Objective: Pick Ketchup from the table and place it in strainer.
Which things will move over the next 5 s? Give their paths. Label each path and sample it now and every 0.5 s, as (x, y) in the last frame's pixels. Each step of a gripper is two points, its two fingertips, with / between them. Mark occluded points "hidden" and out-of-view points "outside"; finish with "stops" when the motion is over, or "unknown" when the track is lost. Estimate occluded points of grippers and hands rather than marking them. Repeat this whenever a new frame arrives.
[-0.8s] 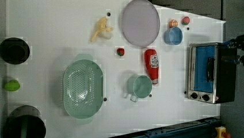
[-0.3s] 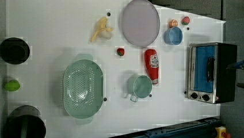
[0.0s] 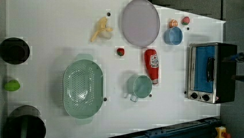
red ketchup bottle: (152, 65) (152, 65) (152, 65) (152, 66) (151, 66) (151, 64) (151, 64) (165, 64) (176, 66) (161, 75) (114, 90)
black robot gripper: (223, 60)/(232, 77) (184, 59)/(196, 69) (168, 60)/(180, 63) (155, 64)/(167, 65) (146, 69)/(157, 69) (146, 68)/(156, 67) (146, 67)/(156, 67) (159, 67)/(169, 68) (169, 69)/(180, 70) (153, 78)/(165, 79) (107, 92)/(119, 94)

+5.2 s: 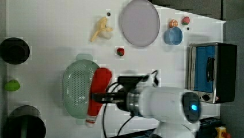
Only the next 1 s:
red ketchup bottle: (98, 95) (91, 94) (84, 93)
black robot gripper: (91, 96)/(103, 99) (105, 88)/(118, 91) (118, 80)/(134, 84)

